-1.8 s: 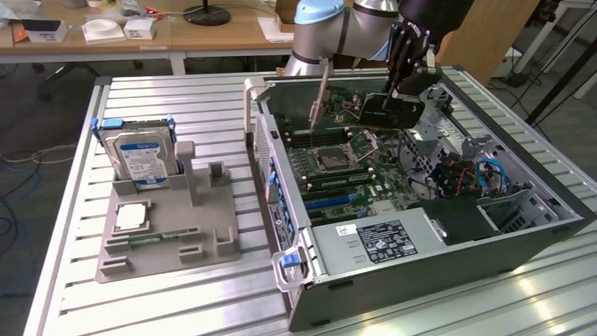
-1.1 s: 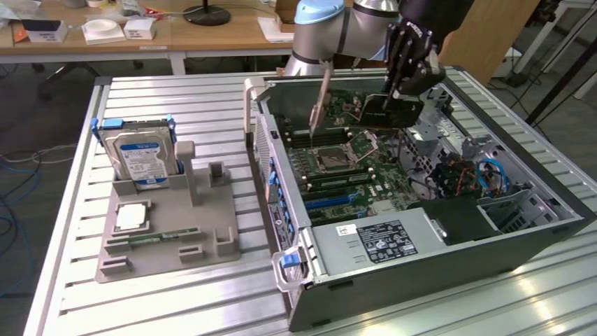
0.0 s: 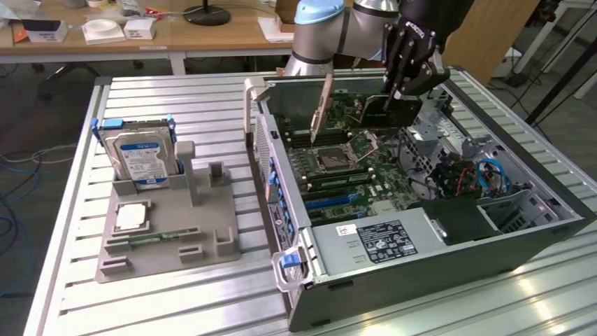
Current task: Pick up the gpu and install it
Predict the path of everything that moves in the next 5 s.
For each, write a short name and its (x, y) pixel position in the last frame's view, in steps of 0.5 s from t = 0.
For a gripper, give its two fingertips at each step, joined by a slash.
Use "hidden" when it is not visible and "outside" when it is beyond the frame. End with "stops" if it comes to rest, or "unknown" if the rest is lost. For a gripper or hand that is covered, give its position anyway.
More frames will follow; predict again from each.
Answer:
green graphics card: (367, 110) (367, 111) (366, 112) (365, 116) (364, 119) (364, 121) (364, 122) (364, 124) (362, 128) (361, 131) (360, 133)
gripper: (385, 102)/(389, 109) (385, 102)/(389, 109) (385, 104)/(389, 110) (384, 107)/(388, 114) (382, 110)/(386, 117) (381, 113)/(385, 120) (382, 114)/(386, 121) (382, 115)/(386, 122) (380, 119)/(384, 125) (379, 123)/(383, 130) (378, 124)/(382, 131)

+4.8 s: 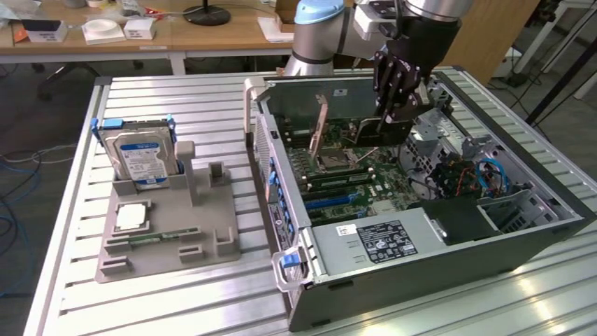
green graphics card: (360, 133) (359, 133) (359, 134) (358, 136) (356, 138) (356, 141) (355, 145) (355, 148) (354, 150) (353, 152) (352, 155)
gripper: (378, 124)/(382, 131) (378, 124)/(382, 131) (378, 125)/(382, 132) (377, 127)/(380, 134) (375, 129)/(379, 136) (374, 132)/(378, 139) (374, 135)/(378, 142) (374, 137)/(378, 144) (373, 140)/(377, 147) (372, 142)/(376, 149) (371, 145)/(375, 152)

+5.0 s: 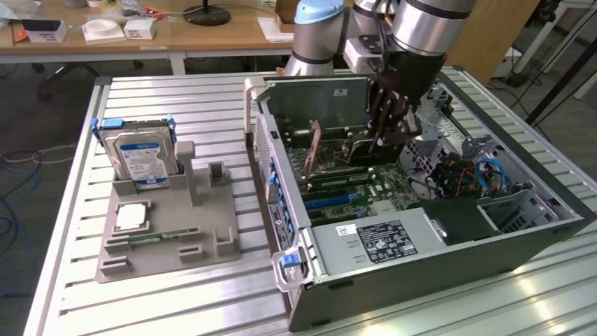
green graphics card: (352, 155) (349, 158) (347, 160) (347, 163) (347, 167) (345, 173) (343, 177) (340, 181) (335, 182) stops
gripper: (371, 145)/(375, 152) (368, 147)/(372, 154) (365, 150)/(369, 157) (365, 152)/(368, 159) (364, 156)/(368, 164) (363, 161)/(366, 168) (360, 166)/(364, 173) (356, 170)/(359, 177) (351, 173)/(354, 180) stops

